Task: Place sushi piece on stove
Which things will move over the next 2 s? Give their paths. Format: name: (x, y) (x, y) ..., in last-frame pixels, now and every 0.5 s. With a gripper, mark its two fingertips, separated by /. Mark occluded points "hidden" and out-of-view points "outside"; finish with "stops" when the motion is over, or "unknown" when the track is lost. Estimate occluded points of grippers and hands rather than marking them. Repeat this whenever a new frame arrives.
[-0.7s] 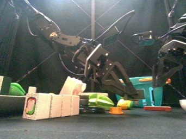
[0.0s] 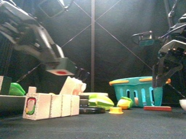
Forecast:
dark green sushi piece with red centre: (61, 66) (10, 55) hidden hidden hidden
left gripper: (52, 67)/(66, 64) (0, 50)/(19, 55) outside outside outside

